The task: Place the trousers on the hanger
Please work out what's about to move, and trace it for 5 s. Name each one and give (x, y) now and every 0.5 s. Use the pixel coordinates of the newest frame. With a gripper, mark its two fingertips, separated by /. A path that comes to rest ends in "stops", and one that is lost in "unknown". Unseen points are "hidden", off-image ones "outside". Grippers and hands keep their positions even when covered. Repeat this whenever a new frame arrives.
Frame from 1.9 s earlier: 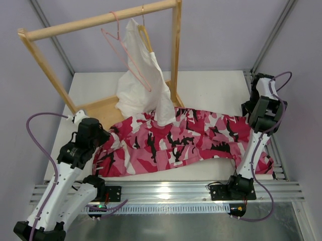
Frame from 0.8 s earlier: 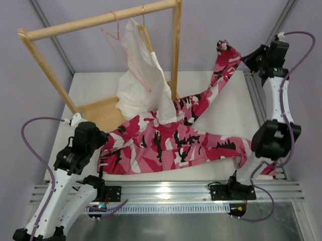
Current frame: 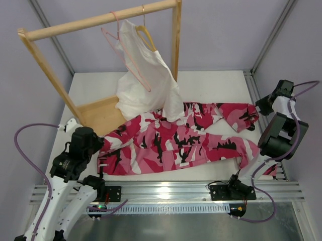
robot's left gripper: (100, 138)/(100, 138) (102, 137)/(102, 137) (106, 138)/(106, 138) (108, 137)/(109, 137) (105, 137)/(105, 137) (102, 141)/(104, 138) (99, 133)/(113, 124) (105, 134)/(120, 125) (115, 135)/(122, 132) (116, 126)/(116, 126) (107, 124)/(108, 124)
robot's right gripper: (256, 107)/(259, 112) (258, 107)/(265, 113) (229, 122)/(238, 125) (232, 131)/(240, 132) (243, 123)/(244, 123) (265, 81)/(265, 82) (250, 95)/(250, 95) (247, 93)/(248, 93) (246, 92)/(246, 93) (250, 93)/(251, 93) (278, 84)/(278, 85)

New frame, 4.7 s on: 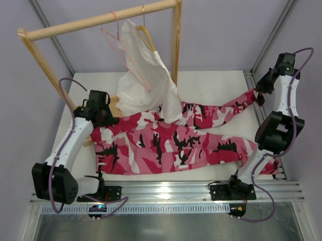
robot's left gripper: (112, 123)/(112, 123) (107, 125)/(107, 125) (105, 129)/(106, 129) (107, 132)/(107, 132) (101, 124)/(102, 124) (103, 123)/(103, 123) (104, 126)/(116, 121) (106, 123)/(118, 117) (110, 128)/(121, 122) (113, 129)/(123, 123) (116, 128)/(122, 125)
robot's right gripper: (257, 91)/(257, 91) (284, 86)/(284, 87) (281, 87)/(281, 87) (273, 89)/(273, 89) (272, 81)/(273, 81) (271, 73)/(272, 74) (254, 73)/(256, 76) (244, 91)/(249, 96) (229, 100)/(234, 106) (225, 104)/(228, 109) (223, 102)/(224, 105)

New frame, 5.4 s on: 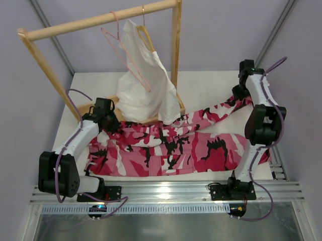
robot's left gripper: (120, 127)/(120, 127) (97, 128)/(109, 119) (100, 136)/(110, 128) (108, 137)/(108, 137) (111, 149)/(112, 148) (102, 126)/(112, 116) (106, 127)/(114, 117) (108, 133)/(113, 127) (109, 130)/(109, 130) (107, 122)/(107, 122) (103, 118)/(103, 118)
robot's right gripper: (237, 101)/(237, 101) (246, 112)/(246, 112) (244, 113)/(244, 113) (243, 112)/(243, 113) (242, 112)/(243, 112) (243, 112)/(243, 112) (243, 112)/(243, 112) (244, 112)/(244, 112) (244, 112)/(244, 112) (247, 110)/(247, 110) (253, 102)/(253, 102)

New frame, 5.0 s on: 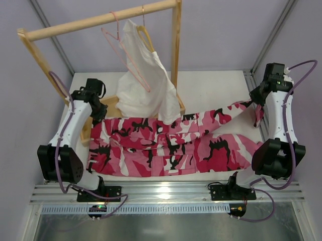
pink camouflage trousers: (176, 144) (175, 139) (176, 137) stops
robot's left gripper: (103, 118)/(103, 118) (93, 113)/(93, 113) (91, 109)/(91, 108) (87, 108)/(87, 108) (90, 110)/(90, 110) (91, 112)/(97, 104) (112, 115)/(123, 110) (139, 143)/(151, 143) (141, 151)/(152, 150) (141, 155)/(152, 153) (140, 155)/(151, 153)
robot's right gripper: (254, 101)/(254, 101) (261, 103)/(261, 103) (247, 89)/(247, 89) (217, 86)/(217, 86) (214, 84)/(216, 85) (217, 81)/(224, 86) (239, 119)/(245, 125) (254, 142)/(259, 148) (260, 144)/(265, 151) (262, 145)/(267, 152) (259, 139)/(264, 145)

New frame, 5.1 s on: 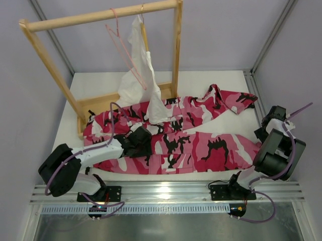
robot's left gripper: (139, 154)/(150, 152) (139, 153)/(149, 150) (139, 152)/(149, 149) (139, 152)/(149, 149) (138, 152)/(148, 149) (135, 153)/(146, 149) (127, 153)/(138, 148) (117, 134)/(127, 125) (103, 120)/(112, 107) (101, 121)/(109, 109) (100, 117)/(108, 105)
robot's right gripper: (259, 139)/(264, 145) (261, 142)/(261, 142) (287, 117)/(287, 117) (289, 131)/(290, 131) (286, 147)/(288, 155) (262, 125)/(267, 131) (242, 127)/(248, 134) (237, 102)/(241, 111) (233, 105)/(236, 113) (232, 109)/(233, 118) (232, 108)/(233, 117)

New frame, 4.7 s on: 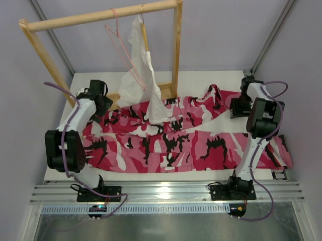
robot's left gripper: (101, 120)/(109, 108) (101, 116)/(108, 105) (100, 114)/(107, 101) (101, 110)/(107, 97) (107, 113)/(109, 110) (109, 109)/(109, 109) (106, 146)/(112, 138) (96, 127)/(101, 114) (96, 132)/(100, 119) (94, 134)/(96, 124) (96, 127)/(96, 127)
robot's right gripper: (231, 110)/(232, 119) (234, 109)/(234, 116) (237, 103)/(237, 103) (243, 90)/(243, 90) (241, 92)/(241, 92) (238, 97)/(238, 97) (237, 116)/(237, 116) (238, 113)/(239, 113) stops

